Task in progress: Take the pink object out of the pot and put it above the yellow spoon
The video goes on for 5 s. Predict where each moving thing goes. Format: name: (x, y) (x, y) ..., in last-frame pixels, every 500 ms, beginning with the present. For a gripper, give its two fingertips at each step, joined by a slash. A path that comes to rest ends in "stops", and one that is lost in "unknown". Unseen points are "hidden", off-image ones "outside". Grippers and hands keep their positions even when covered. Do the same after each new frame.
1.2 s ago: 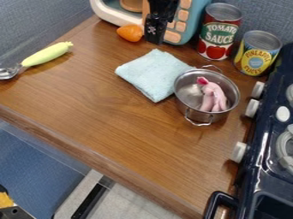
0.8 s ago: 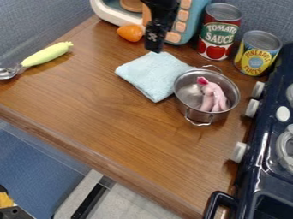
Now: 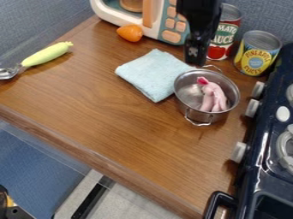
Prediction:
pink plush toy: (212, 95) (212, 95) (213, 95) (214, 96) (214, 96) (199, 66) (149, 35) (116, 32) (96, 33) (94, 38) (93, 41)
black robot gripper: (194, 64)/(200, 48) (198, 84)/(204, 68) (202, 97)/(208, 82) (206, 99)/(210, 87) (207, 98)/(211, 89) (189, 63)/(194, 55) (139, 33)/(145, 27) (108, 31)/(114, 24) (89, 32)/(95, 24) (87, 37)/(94, 26) (86, 40)/(93, 28)

